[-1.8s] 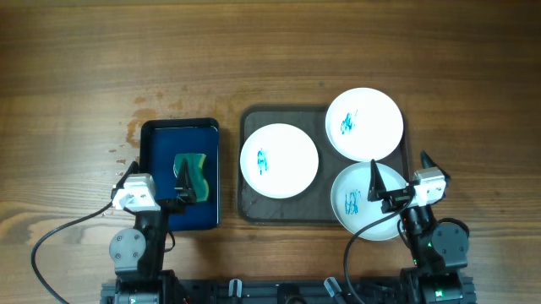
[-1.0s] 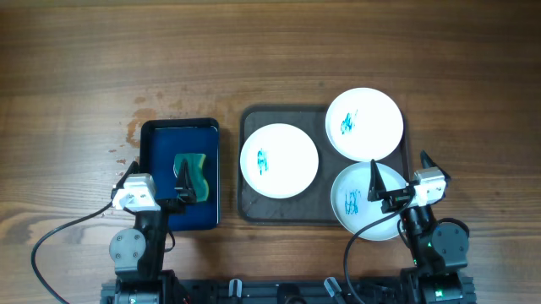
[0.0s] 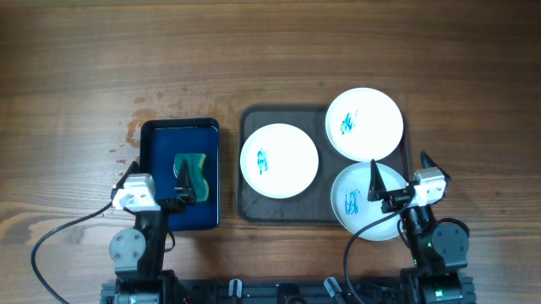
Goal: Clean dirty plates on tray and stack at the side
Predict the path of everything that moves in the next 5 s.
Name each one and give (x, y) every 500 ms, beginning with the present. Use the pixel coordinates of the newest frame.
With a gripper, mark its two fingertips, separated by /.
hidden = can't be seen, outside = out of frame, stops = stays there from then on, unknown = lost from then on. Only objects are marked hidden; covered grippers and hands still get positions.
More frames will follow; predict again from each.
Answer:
robot's left gripper: (137, 163)/(181, 160) (138, 166)/(182, 163) (143, 151)/(186, 145) (167, 150)/(205, 142) (147, 166)/(184, 147) (151, 175)/(189, 154) (153, 168)/(190, 147) (158, 163)/(185, 147) (179, 159)/(201, 154) (185, 176)/(211, 174) (189, 171)/(190, 171)
robot's right gripper: (374, 160)/(419, 152) (374, 160)/(419, 152) (373, 160)/(419, 152) (373, 160)/(419, 152) (373, 160)/(419, 152) (366, 163)/(410, 151) (324, 165)/(343, 154) (355, 121)/(396, 123) (326, 138)/(361, 138) (319, 149)/(354, 146) (319, 149)/(354, 146)

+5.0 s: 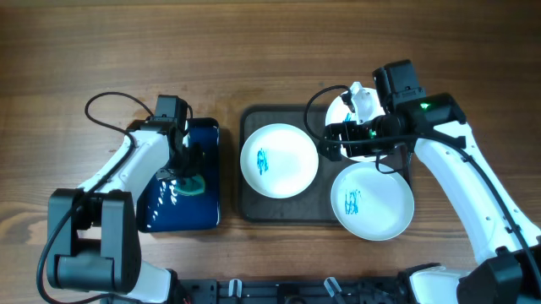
green and yellow sponge: (189, 174) (186, 165) (183, 158) hidden hidden hidden (179, 154) (206, 151) (233, 154) (260, 159) (283, 162)
robot's left gripper: (189, 171)/(190, 171) (191, 169)/(191, 169) (178, 156)/(179, 156) (147, 149)/(147, 149) (154, 150)/(155, 150) (155, 149)/(155, 149) (176, 145)/(176, 145) (216, 145)/(216, 145) (283, 158)/(283, 158) (251, 158)/(251, 158) (291, 163)/(291, 163)
robot's right gripper: (319, 149)/(354, 146) (324, 149)/(349, 147) (324, 147)/(341, 146) (318, 156)/(334, 156) (309, 160)/(327, 162) (313, 159)/(313, 159) stops

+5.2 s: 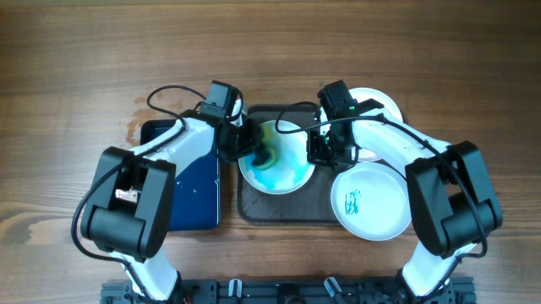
green and yellow sponge: (263, 147) (268, 168) (286, 163) (253, 165) (233, 165) (186, 161) (181, 159) (181, 157) (182, 156) (183, 155) (183, 148)
white plate with blue stain: (276, 157) (278, 164) (277, 164) (277, 165) (277, 165) (280, 160) (290, 146) (300, 149) (312, 136) (315, 122) (313, 122)
robot's left gripper: (260, 146)/(260, 146) (277, 173)/(277, 173) (284, 156)/(284, 156) (247, 167)/(247, 167) (245, 155)/(245, 155) (174, 156)/(174, 156) (174, 154)/(174, 154) (175, 152)/(175, 152) (176, 152)/(176, 152) (176, 152)/(176, 152) (179, 139)/(179, 139)
robot's right gripper: (313, 163)/(313, 163) (313, 166)/(314, 166) (313, 166)/(314, 166) (313, 166)/(313, 167) (312, 166)/(313, 166) (319, 154)/(320, 154) (329, 143)/(330, 143) (335, 142)/(335, 142) (351, 129)/(352, 129) (357, 113)/(357, 113) (348, 105)/(348, 105)

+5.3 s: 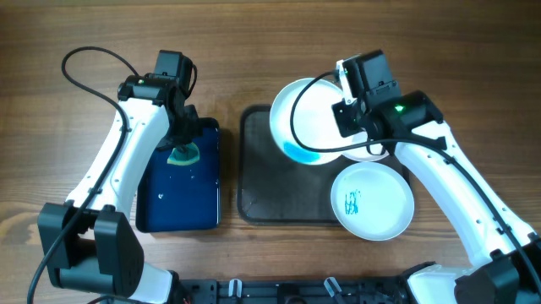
green and yellow sponge: (183, 144) (148, 142) (124, 149) (100, 155) (90, 158) (90, 158) (91, 158) (91, 158) (92, 158) (139, 146) (201, 133)
white plate with blue stain: (312, 122) (260, 155) (227, 154) (195, 153) (178, 145) (170, 130) (169, 129) (173, 138) (192, 133) (333, 104) (470, 111)
robot's left gripper: (179, 139)/(179, 139) (142, 134)/(142, 134) (81, 153)/(82, 153) (85, 152)/(85, 152) (86, 152)/(86, 152) (86, 152)/(86, 152) (86, 152)/(86, 152) (86, 152)/(86, 152) (87, 152)/(87, 152) (137, 132)/(137, 132) (198, 127)/(199, 127)
robot's right gripper: (350, 109)/(351, 109) (298, 139)/(298, 138) (227, 135)/(228, 134) (210, 131)/(210, 131) (185, 120)/(185, 120) (177, 106)/(177, 105) (174, 107)/(174, 107) (184, 113)/(184, 113) (217, 111)/(217, 111) (391, 50)/(391, 50) (504, 138)/(505, 138)

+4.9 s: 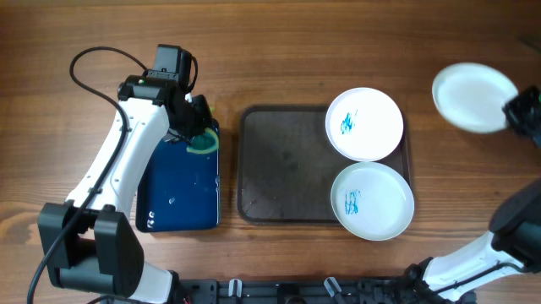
green and yellow sponge: (201, 132) (200, 133) (200, 133) (200, 132) (200, 132) (204, 131) (232, 133) (297, 158) (302, 162) (306, 166) (297, 164)
white plate with blue stain: (475, 97) (461, 128) (457, 131) stops
white plate with blue stain: (364, 124) (364, 124) (364, 124) (364, 124) (359, 122) (334, 119) (300, 145) (297, 148) (299, 150) (301, 153) (299, 155)
robot's left gripper: (199, 127)/(199, 127) (198, 129)/(198, 129) (198, 127)/(199, 127) (198, 127)/(199, 127) (198, 127)/(199, 127) (198, 127)/(199, 126) (236, 124)/(236, 123) (303, 154)/(303, 154) (271, 150)/(271, 150) (297, 161)/(298, 161) (310, 161)/(310, 161)
robot's right gripper: (507, 122)/(508, 122) (476, 155)/(483, 168) (425, 94)/(446, 105) (389, 126)/(407, 134) (392, 124)/(397, 126) (363, 128)/(363, 128) (332, 144)/(332, 144) stops

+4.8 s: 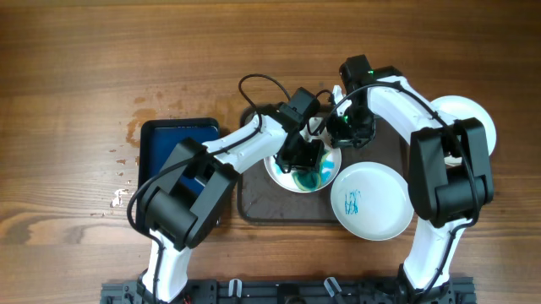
green and yellow sponge: (309, 168) (278, 158) (279, 159) (298, 163) (289, 157) (265, 149) (255, 138) (188, 130) (180, 127) (179, 124) (176, 122)
white plate with blue stain: (303, 155) (293, 155) (296, 157) (300, 156) (294, 151) (289, 148) (292, 149) (305, 131) (315, 126) (339, 120) (309, 128)
robot's left gripper: (318, 169)/(318, 169) (272, 141)/(272, 141) (267, 158)/(267, 158) (319, 166)/(319, 166) (287, 153)/(288, 153) (256, 146)/(256, 146) (252, 128)/(252, 128) (181, 122)/(181, 122) (173, 120)/(173, 120) (172, 116)/(172, 116) (169, 114)/(169, 114)
robot's right gripper: (335, 146)/(335, 146) (329, 148)/(329, 148) (327, 149)/(327, 149) (335, 148)/(336, 148) (327, 147)/(328, 147) (326, 147)/(326, 147) (328, 146)/(329, 146) (343, 123)/(343, 123) (356, 118)/(356, 118) (378, 110)/(378, 110) (346, 114)/(347, 114)

